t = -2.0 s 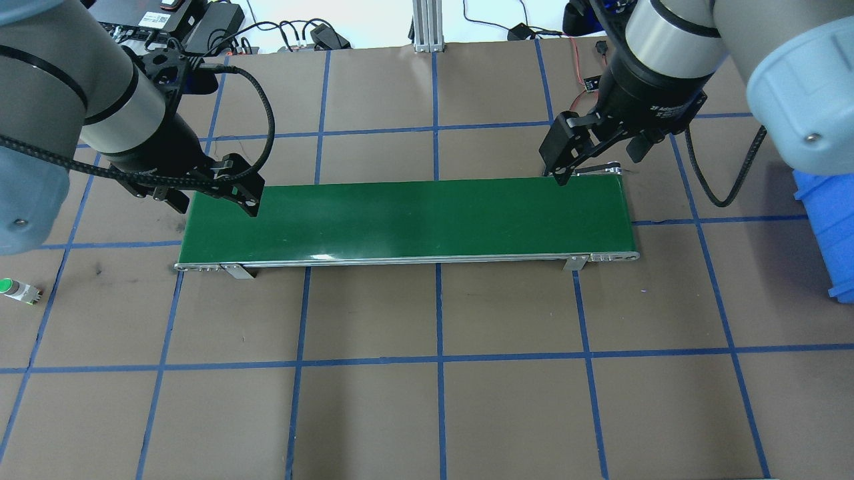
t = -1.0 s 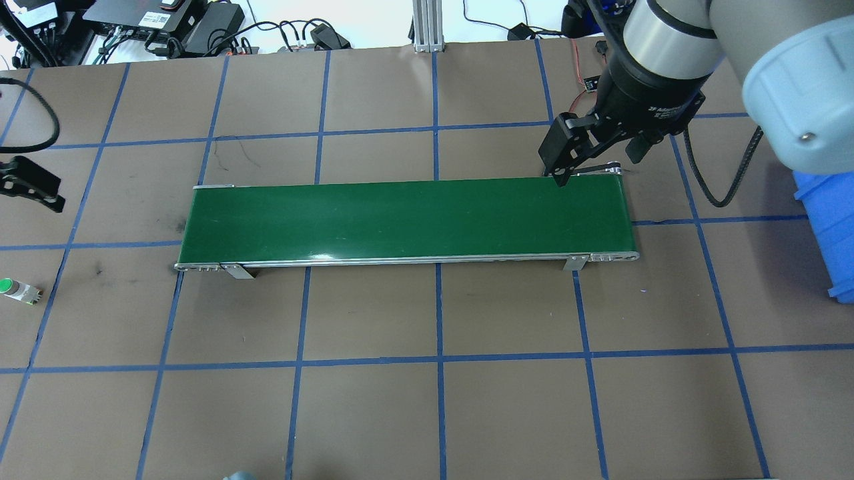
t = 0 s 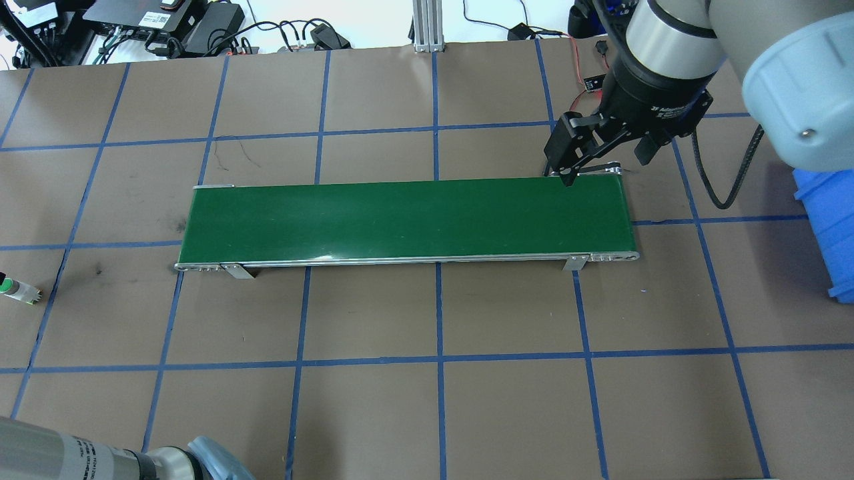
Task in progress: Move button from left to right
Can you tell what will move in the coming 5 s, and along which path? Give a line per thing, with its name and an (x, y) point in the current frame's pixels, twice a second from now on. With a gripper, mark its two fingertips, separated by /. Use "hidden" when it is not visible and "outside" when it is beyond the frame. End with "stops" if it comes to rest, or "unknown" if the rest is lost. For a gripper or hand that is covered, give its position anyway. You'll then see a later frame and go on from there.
green and white push button: (19, 291) (19, 291) (19, 291) (19, 291) (14, 284) (5, 263) (36, 228) (108, 203) (152, 200) (181, 207) (195, 216)
robot's left gripper: outside outside/(17, 294) outside/(29, 301) (22, 293)/(23, 293) (22, 289)/(22, 289) (10, 260)/(10, 260) (47, 223)/(47, 223) (120, 202)/(120, 202) (165, 199)/(165, 199) (191, 207)/(191, 207) (177, 215)/(215, 213)
robot's right gripper: (565, 178)/(638, 159) (584, 180)/(660, 159) (584, 177)/(659, 156) (585, 176)/(659, 155) (585, 176)/(659, 154) (584, 176)/(659, 154) (584, 176)/(658, 154) (584, 176)/(658, 154) (584, 176)/(658, 154) (583, 176)/(657, 155) (576, 180)/(648, 160)

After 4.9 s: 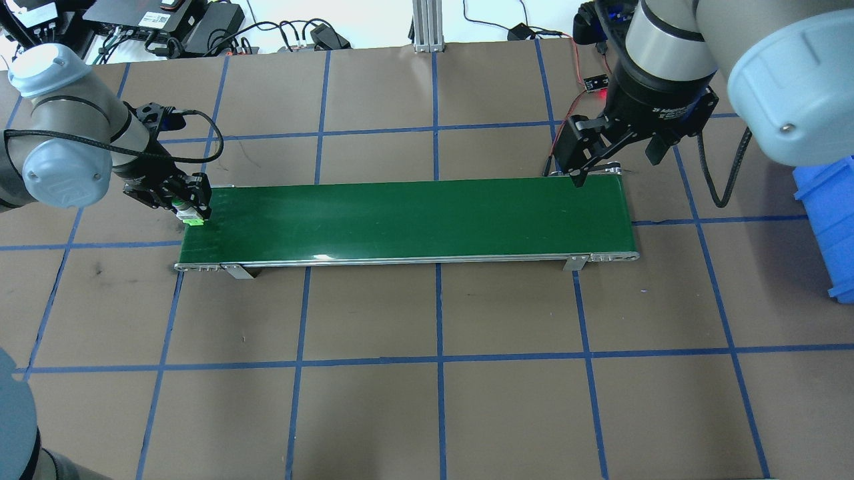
green and white push button: (191, 215) (209, 219) (231, 222) (261, 218) (290, 217) (316, 217) (344, 216) (372, 215) (399, 215) (427, 214) (456, 213)
robot's left gripper: (194, 214)/(201, 214) (175, 228)/(220, 227) (189, 223)/(240, 224) (171, 208)/(230, 210) (161, 204)/(222, 206) (159, 204)/(219, 206) (160, 204)/(220, 205) (158, 201)/(219, 203) stops
robot's right gripper: (577, 179)/(649, 159) (575, 176)/(647, 156) (571, 162)/(642, 143) (559, 169)/(625, 155) (548, 195)/(607, 188) (557, 205)/(610, 207) (552, 205)/(604, 208) (546, 199)/(599, 204) (543, 197)/(596, 205) stops

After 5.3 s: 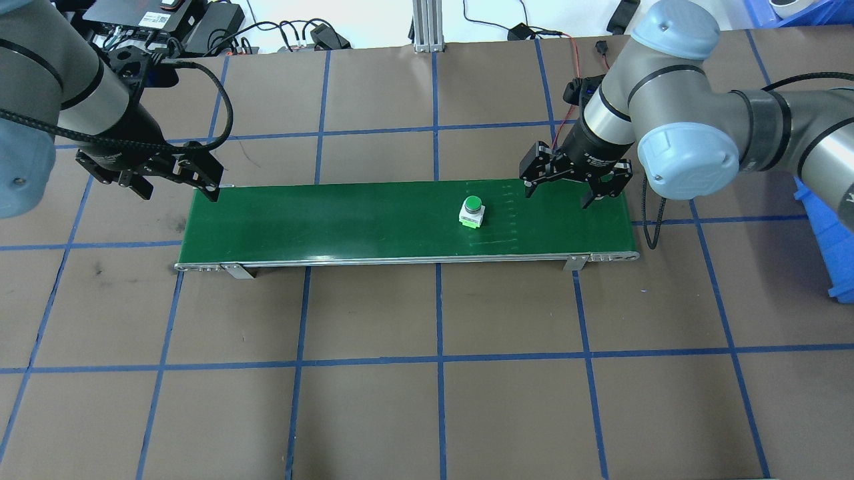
green and white push button: (471, 212) (500, 212) (528, 211) (584, 190) (673, 158) (841, 156) hidden hidden hidden hidden hidden
robot's right gripper: (528, 193)/(580, 204) (508, 198)/(560, 210) (518, 213)/(537, 218) (556, 205)/(556, 205) (669, 158)/(669, 158) outside outside outside outside outside outside

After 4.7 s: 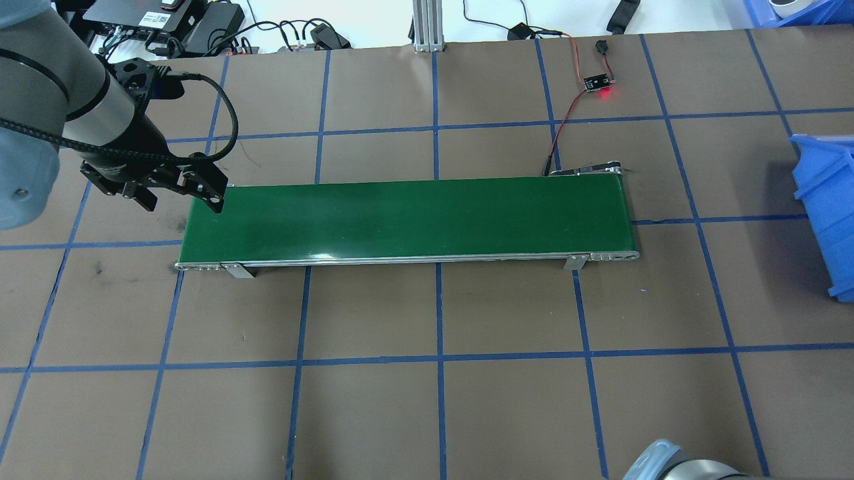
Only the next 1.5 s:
robot's right gripper: outside (847, 137)/outside (644, 128)/(719, 112) (580, 143)/(657, 129)

